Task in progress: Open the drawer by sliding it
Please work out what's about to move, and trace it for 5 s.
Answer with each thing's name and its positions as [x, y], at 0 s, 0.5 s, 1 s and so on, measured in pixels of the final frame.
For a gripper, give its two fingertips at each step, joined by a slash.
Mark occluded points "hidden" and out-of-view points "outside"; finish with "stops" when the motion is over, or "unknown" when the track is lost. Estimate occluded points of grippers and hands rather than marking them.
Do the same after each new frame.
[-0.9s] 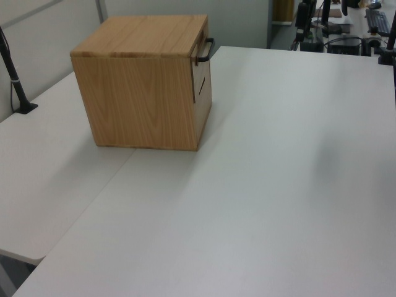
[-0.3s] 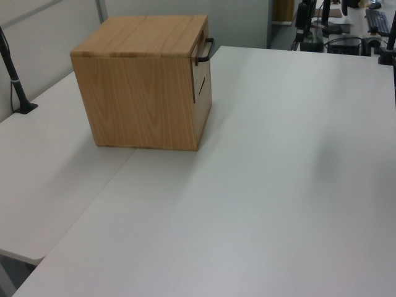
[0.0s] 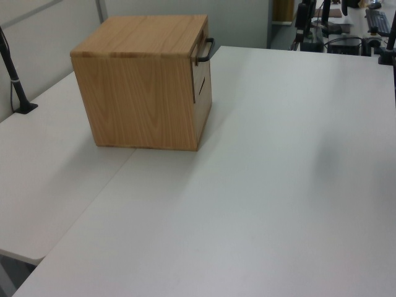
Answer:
wooden drawer with black handle: [172, 61] [172, 61] [172, 61] [172, 61] [172, 61] [172, 61] [173, 61] [181, 61] [195, 61] [212, 61] [227, 61]
gripper: [305, 32]/[299, 42] [305, 34]/[297, 43] [285, 34]/[264, 36] [256, 40]/[232, 32] [225, 44]/[210, 35] [217, 54]/[206, 48] [213, 52]/[208, 50] [224, 52]/[219, 50] [240, 52]/[236, 51] [259, 52]/[254, 52] [274, 51]/[270, 51]

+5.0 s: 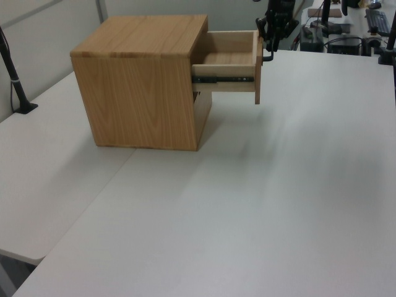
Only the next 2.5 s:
wooden drawer with black handle: [226, 61] [234, 61] [236, 61] stops
gripper: [273, 51]/[269, 51] [281, 51]/[276, 51] [292, 42]/[278, 44] [303, 26]/[282, 29] [311, 23]/[294, 34] [309, 24]/[296, 36]

